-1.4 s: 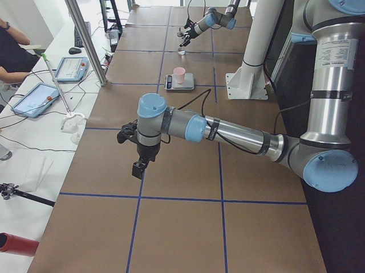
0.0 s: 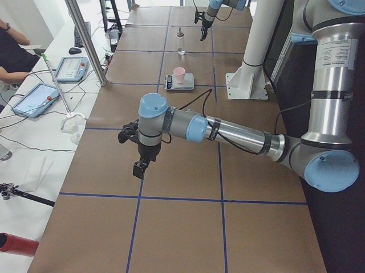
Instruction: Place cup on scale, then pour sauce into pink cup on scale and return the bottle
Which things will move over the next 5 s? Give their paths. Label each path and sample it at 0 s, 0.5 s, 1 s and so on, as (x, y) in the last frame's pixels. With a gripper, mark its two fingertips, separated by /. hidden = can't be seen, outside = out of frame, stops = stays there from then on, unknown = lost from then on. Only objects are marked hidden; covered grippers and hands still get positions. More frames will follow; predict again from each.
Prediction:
robot's left gripper: (141, 177)/(153, 162) (141, 176)/(153, 160) (141, 174)/(153, 158) (144, 176)/(155, 160) (154, 189)/(164, 171) (164, 205)/(174, 185) (172, 209)/(180, 189) (171, 208)/(180, 188) (170, 207)/(179, 187) (168, 206)/(173, 185) (167, 204)/(171, 183)
robot's right gripper: (201, 40)/(202, 31) (203, 30)/(202, 22) (194, 15)/(193, 8) (185, 3)/outside outside (183, 4)/outside (183, 5)/(182, 1) (183, 5)/(182, 1) (182, 5)/(181, 1) (179, 6)/(179, 2) (178, 6)/(178, 2)

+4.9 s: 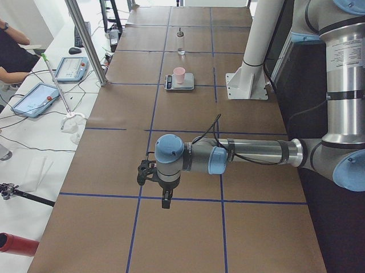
robot's left gripper: (167, 204)/(171, 183) (166, 202)/(169, 181) (162, 200)/(166, 179) (162, 200)/(166, 179) (162, 200)/(166, 179) (161, 199)/(165, 179) stops

